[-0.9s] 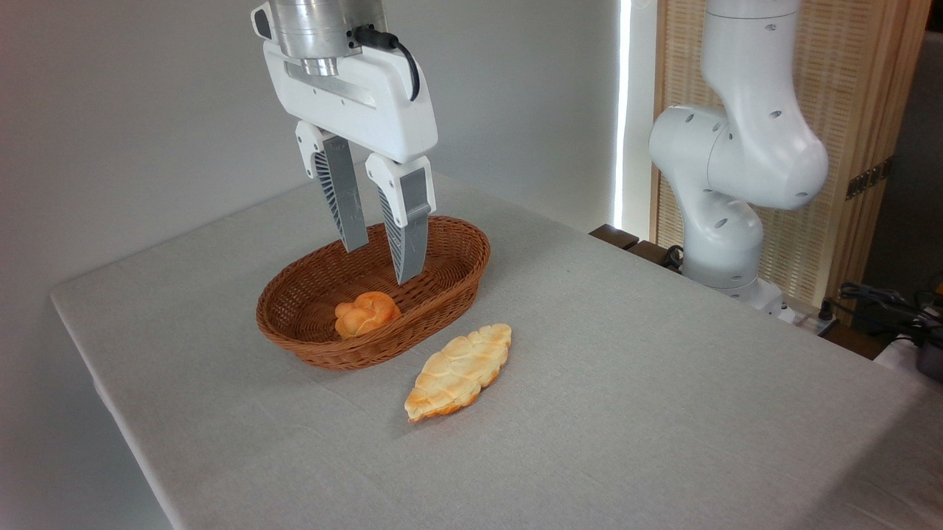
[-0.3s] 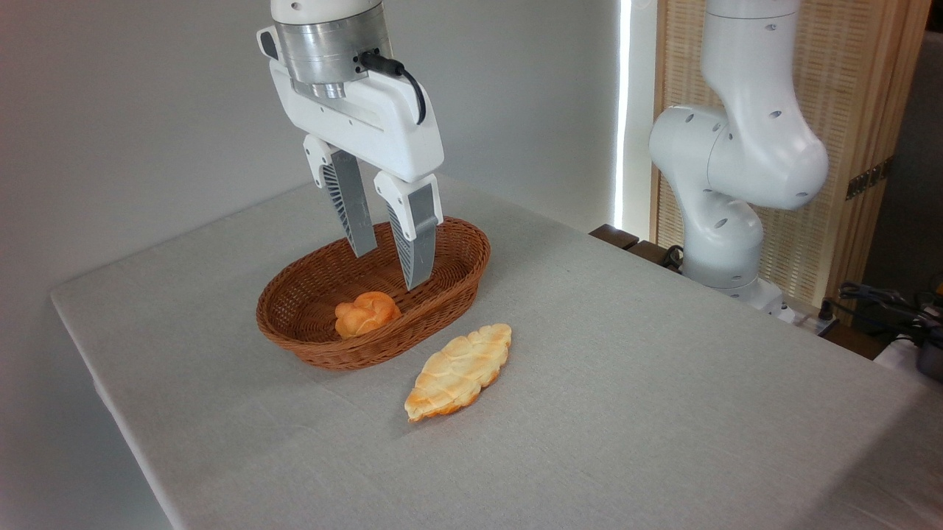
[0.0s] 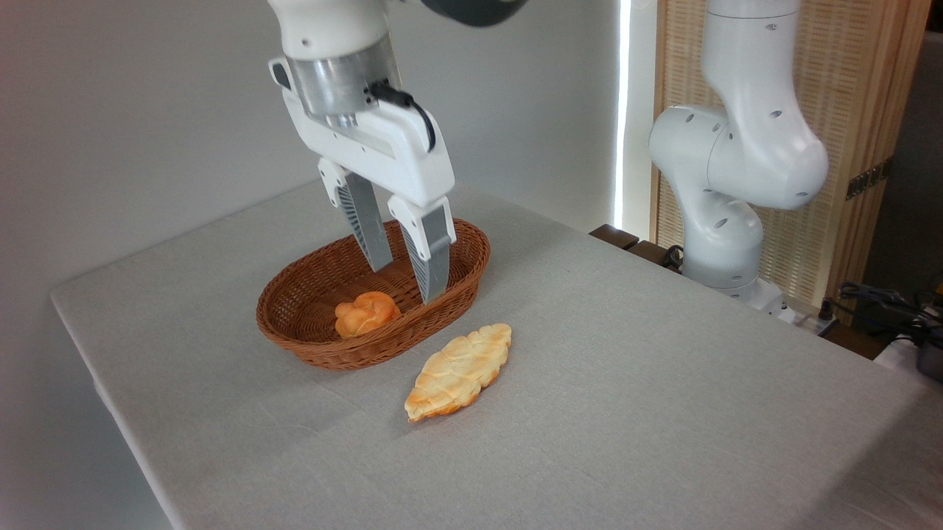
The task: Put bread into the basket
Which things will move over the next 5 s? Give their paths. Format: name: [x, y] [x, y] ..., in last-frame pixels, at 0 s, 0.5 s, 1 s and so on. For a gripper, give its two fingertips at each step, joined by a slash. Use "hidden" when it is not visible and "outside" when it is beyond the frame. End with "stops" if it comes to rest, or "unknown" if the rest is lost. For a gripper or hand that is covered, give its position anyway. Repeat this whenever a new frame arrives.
long pale braided bread: [460, 371] [460, 371] [460, 371] [460, 371] [453, 369] [448, 366] [443, 349] [434, 277] [417, 229] [409, 235] [406, 247]
white gripper with gray fingers: [382, 268]/[433, 300] [414, 319]/[468, 354] [435, 346]/[486, 379] [441, 352]/[490, 386] [444, 350]/[480, 384] [445, 351]/[471, 377] [443, 338]/[464, 356] [432, 264]/[453, 279] [412, 215]/[433, 228] [404, 221]/[424, 236] [398, 224]/[422, 243]

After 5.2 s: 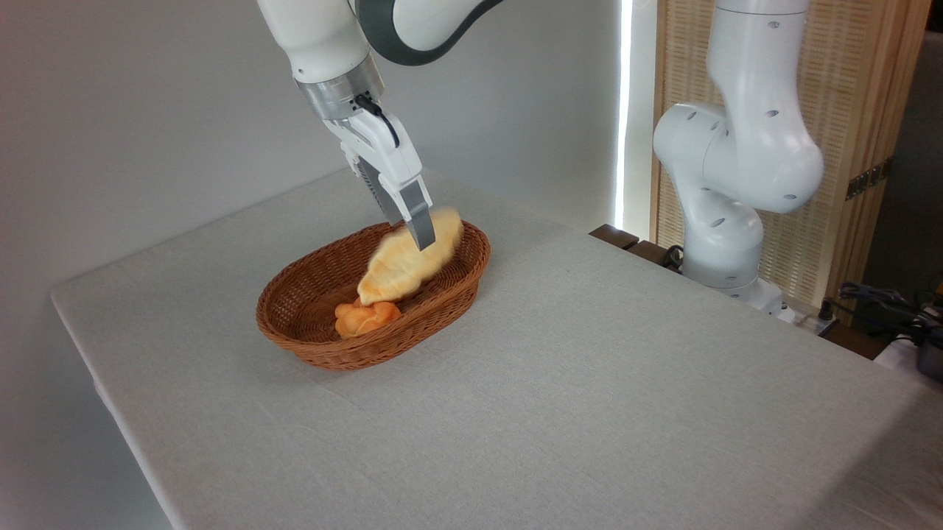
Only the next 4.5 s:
long pale braided bread: [410, 258] [399, 279] stops
white gripper with gray fingers: [396, 222]/[426, 247] [349, 194]/[395, 226] [361, 199]/[408, 232] [361, 212]/[409, 244] [360, 225]/[408, 256] [364, 233]/[414, 264] [361, 239]/[409, 271] [355, 240]/[403, 271] [348, 239]/[398, 270] [345, 239]/[395, 269]

